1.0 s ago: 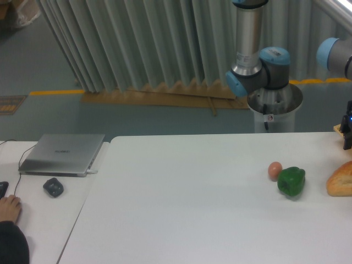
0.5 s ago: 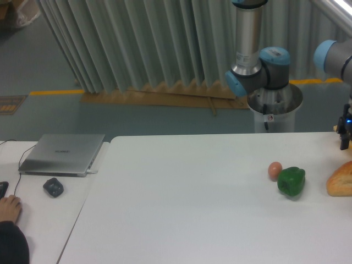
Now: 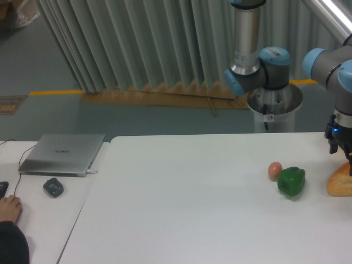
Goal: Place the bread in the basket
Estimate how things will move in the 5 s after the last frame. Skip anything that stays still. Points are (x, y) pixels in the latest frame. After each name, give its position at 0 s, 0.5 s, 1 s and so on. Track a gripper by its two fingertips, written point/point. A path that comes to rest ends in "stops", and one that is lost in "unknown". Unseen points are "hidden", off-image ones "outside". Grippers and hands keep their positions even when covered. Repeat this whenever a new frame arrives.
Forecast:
bread loaf: (344, 181) (344, 181) (344, 181) (345, 182) (346, 182) (347, 178) (327, 159) (334, 142) hidden hidden hidden
gripper: outside/(334, 153) outside/(333, 153) outside/(337, 161) outside/(338, 164) outside/(350, 171) outside/(347, 166) (330, 154)/(324, 148) (342, 137)/(338, 131) outside outside outside

